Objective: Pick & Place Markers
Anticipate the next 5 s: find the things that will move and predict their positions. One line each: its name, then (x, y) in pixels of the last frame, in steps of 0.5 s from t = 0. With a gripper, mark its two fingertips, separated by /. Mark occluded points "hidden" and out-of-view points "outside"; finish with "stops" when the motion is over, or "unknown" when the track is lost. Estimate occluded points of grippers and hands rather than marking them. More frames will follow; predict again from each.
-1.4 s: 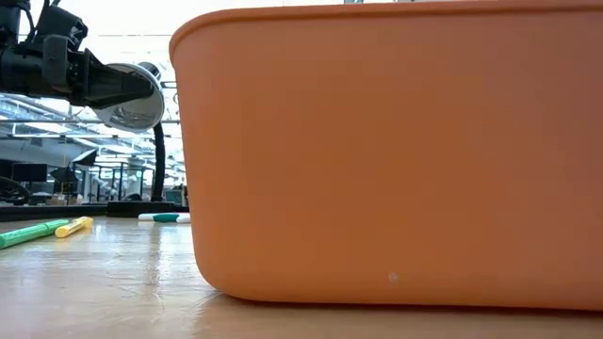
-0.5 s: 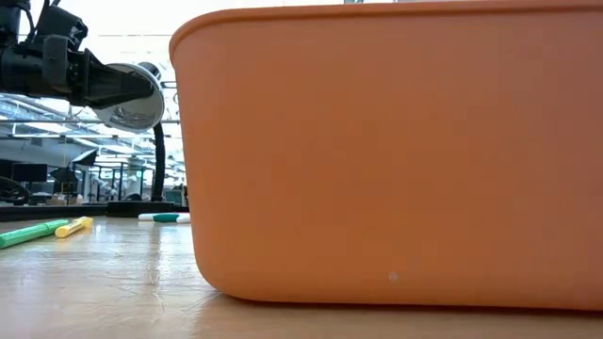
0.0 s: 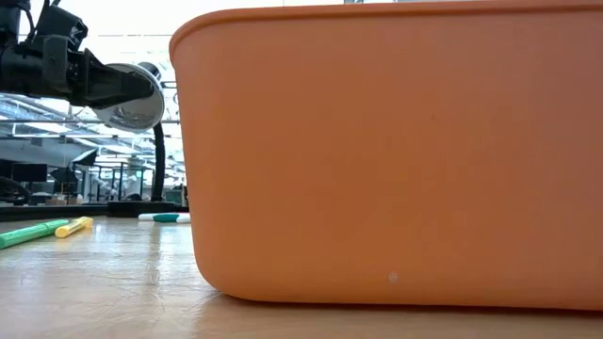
robot's right gripper: (498, 217)/(501, 217) (459, 180)/(462, 181) (392, 124)/(395, 126) (350, 119)/(352, 120) (349, 176)/(350, 176) (345, 177)/(347, 177) (346, 173)/(351, 172) (403, 126)/(410, 129) (471, 176)/(480, 176) (469, 191)/(478, 191) (473, 212)/(481, 211)

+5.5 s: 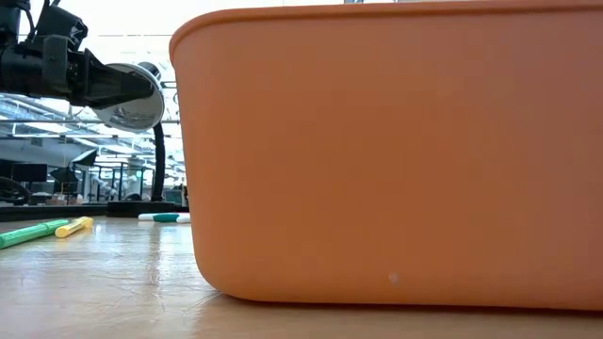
robot's right gripper: (483, 221)/(488, 219) (465, 177)/(468, 178) (417, 134)/(419, 135) (381, 97)/(383, 99) (325, 102)/(327, 103) (321, 155)/(323, 156) (320, 153)/(327, 156) (384, 134)/(391, 137) (420, 182)/(428, 182) (415, 189)/(423, 190) (412, 204)/(424, 201)

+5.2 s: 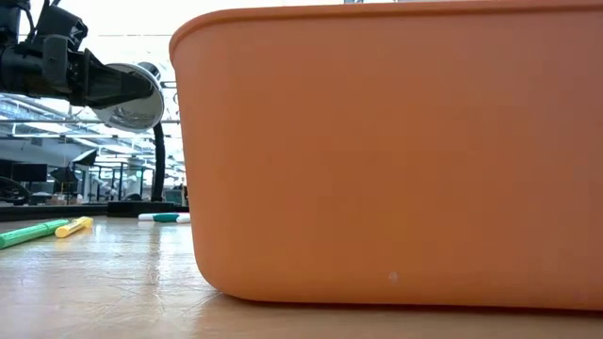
robot's right gripper: (418, 207)/(430, 204) (446, 223)/(452, 221) (448, 217)/(452, 216) (418, 155)/(421, 155) (389, 121)/(390, 122) (350, 97)/(351, 98) (334, 164)/(336, 164) (355, 176)/(357, 176) (351, 171)/(355, 170) (367, 130)/(374, 132) (403, 172)/(410, 175)

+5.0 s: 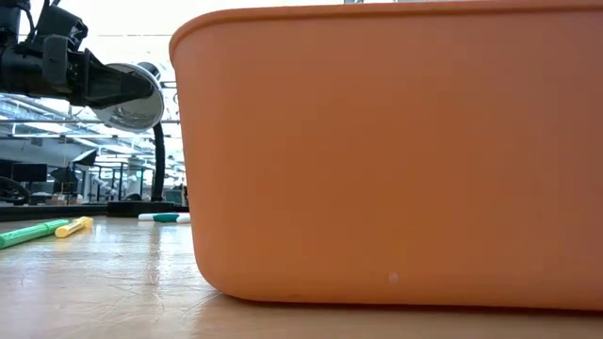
robot's right gripper: (403, 172)/(410, 175) (405, 186)/(409, 189) (393, 198)/(396, 194) (412, 209)/(418, 205) (395, 200)/(399, 197) (385, 192)/(389, 192) (400, 202)/(407, 200) (386, 193)/(390, 192) (382, 192)/(382, 192) (391, 214)/(391, 214) (414, 186)/(418, 183)

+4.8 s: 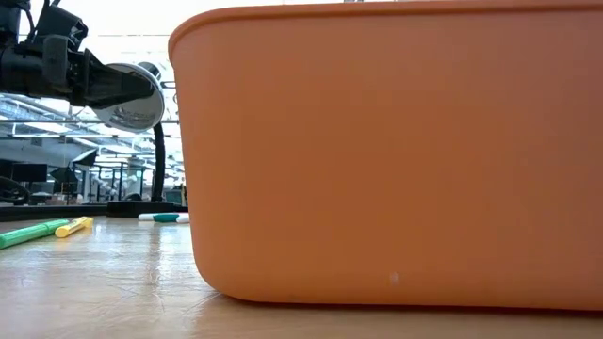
robot's right gripper: (406, 189)/(408, 188) (437, 198)/(448, 195) (445, 208)/(455, 205) (416, 179)/(423, 178) (449, 189)/(461, 186) (452, 212)/(462, 209) (446, 214)/(447, 213) (380, 131)/(381, 132) (337, 139)/(338, 139) (337, 147)/(342, 149) (454, 131)/(461, 134)

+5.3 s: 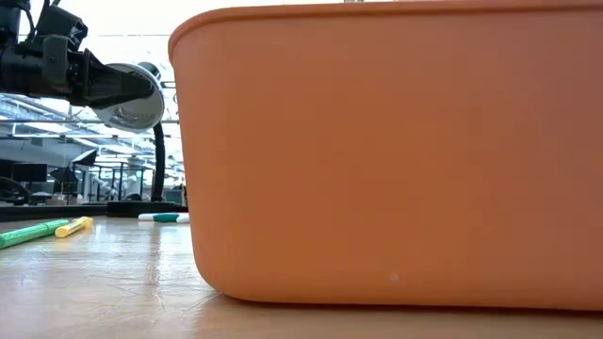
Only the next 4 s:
robot's right gripper: (524, 157)/(536, 157) (537, 207)/(555, 205) (519, 192)/(535, 190) (562, 209)/(564, 209) (510, 204)/(512, 204) (452, 167)/(453, 168) (441, 60)/(441, 60) (457, 103)/(457, 103) (456, 175)/(463, 176)

